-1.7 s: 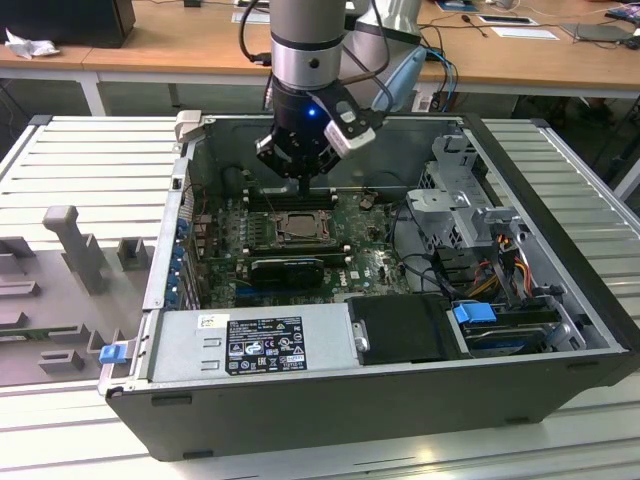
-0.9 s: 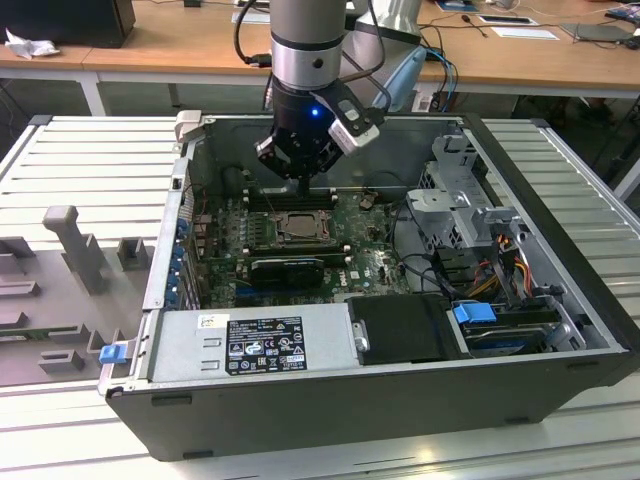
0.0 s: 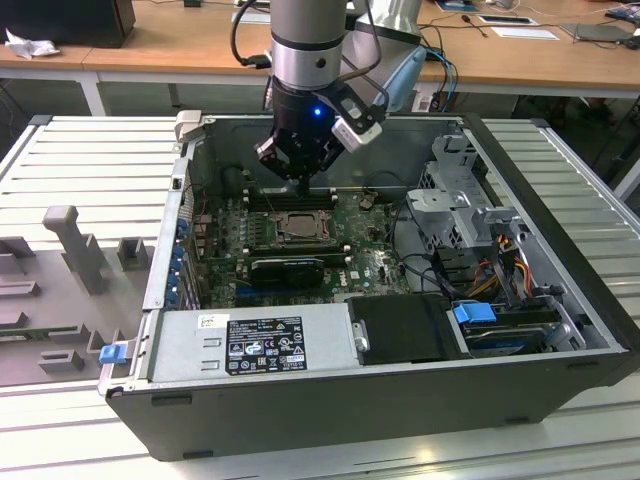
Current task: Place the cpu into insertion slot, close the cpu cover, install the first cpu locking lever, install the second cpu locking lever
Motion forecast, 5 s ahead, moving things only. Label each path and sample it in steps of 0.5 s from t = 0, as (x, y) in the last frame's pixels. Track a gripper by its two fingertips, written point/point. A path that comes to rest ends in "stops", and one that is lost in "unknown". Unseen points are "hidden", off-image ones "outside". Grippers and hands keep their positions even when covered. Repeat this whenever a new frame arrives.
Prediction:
gripper: (302, 196)/(301, 196) (302, 196)/(301, 196) (301, 196)/(301, 196) (300, 196)/(300, 196) (292, 196)/(292, 196) (291, 197)/(291, 197) (292, 198)/(292, 198) (286, 198)/(285, 198) (278, 198)/(278, 199) (277, 200)/(277, 200) (259, 200)/(259, 200)

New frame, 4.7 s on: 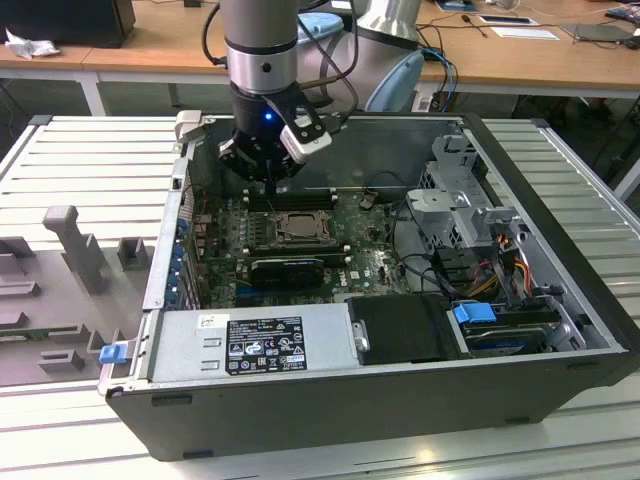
metal cpu locking lever: (265, 196) (267, 196) (268, 196) (270, 195) (271, 195) (276, 196) (283, 198) (289, 200) (296, 202) stops
gripper: (272, 200)/(272, 200) (253, 199)/(253, 199) (252, 196)/(251, 196) (252, 190)/(252, 190) (262, 190)/(261, 190) (268, 190)/(267, 190) (270, 190)/(270, 190) (276, 190)/(275, 190) (281, 190)/(281, 190) (287, 190)/(287, 190) (294, 190)/(294, 190)

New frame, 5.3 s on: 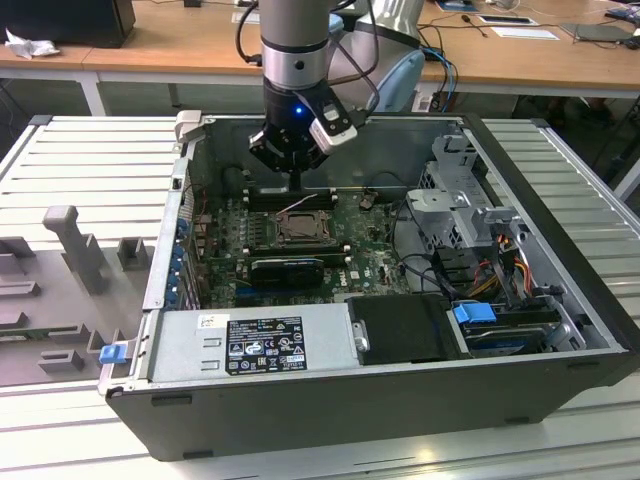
gripper: (295, 191)/(295, 191) (297, 192)/(297, 192) (298, 192)/(298, 192) (300, 192)/(300, 192) (302, 192)/(301, 192) (304, 192)/(304, 192) (307, 192)/(307, 192) (307, 194)/(307, 194) stops

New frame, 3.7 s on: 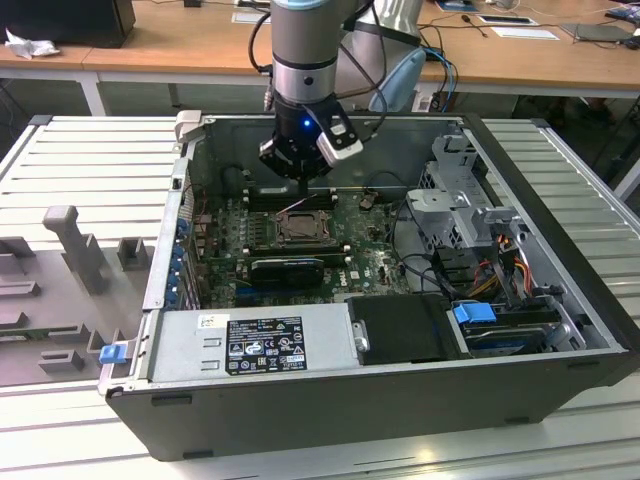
gripper: (304, 195)/(304, 195) (302, 197)/(302, 197) (304, 197)/(303, 197) (307, 201)/(307, 201) (309, 205)/(309, 205) (309, 207)/(309, 207) (309, 208)/(309, 208) (310, 210)/(309, 210) stops

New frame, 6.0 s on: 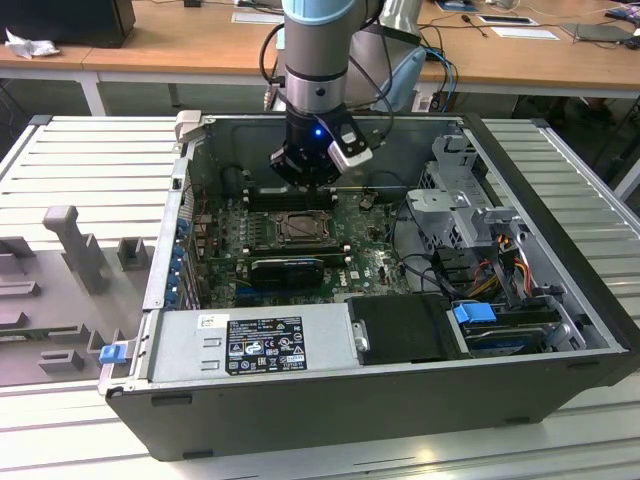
gripper: (311, 203)/(311, 203) (311, 204)/(311, 204) (311, 204)/(311, 204) (311, 205)/(311, 205) (312, 208)/(312, 208) (312, 211)/(312, 211) (313, 209)/(312, 209) (313, 202)/(313, 202) (314, 207)/(314, 207) (315, 219)/(315, 219) (316, 225)/(315, 225)

